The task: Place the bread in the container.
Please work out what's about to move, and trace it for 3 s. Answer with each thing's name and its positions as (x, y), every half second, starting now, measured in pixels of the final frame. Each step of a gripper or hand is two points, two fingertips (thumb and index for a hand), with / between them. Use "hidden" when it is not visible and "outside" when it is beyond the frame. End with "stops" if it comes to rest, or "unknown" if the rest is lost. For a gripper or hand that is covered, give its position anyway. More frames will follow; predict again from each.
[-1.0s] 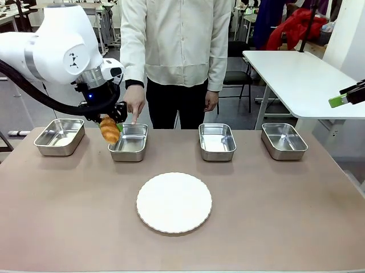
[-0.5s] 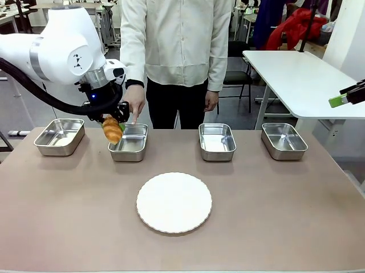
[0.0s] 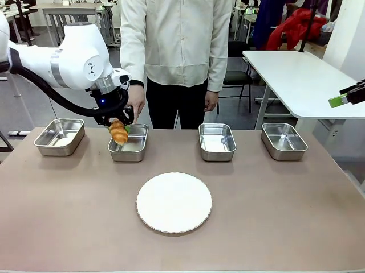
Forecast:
golden croissant: (119, 132) (123, 133) (126, 135) (129, 138) (131, 141) stops
hand on the left: (139, 115)/(135, 123) (139, 113)/(135, 122) (141, 113)/(137, 120) (143, 113)/(139, 118) (145, 113)/(142, 116) (147, 109)/(144, 111) (147, 106)/(144, 109)
robot's left gripper: (129, 133)/(115, 133) (135, 135)/(117, 135) (138, 133)/(117, 133) (139, 134)/(118, 133) (137, 129)/(115, 129) (124, 127)/(100, 125) (109, 148)/(82, 143)

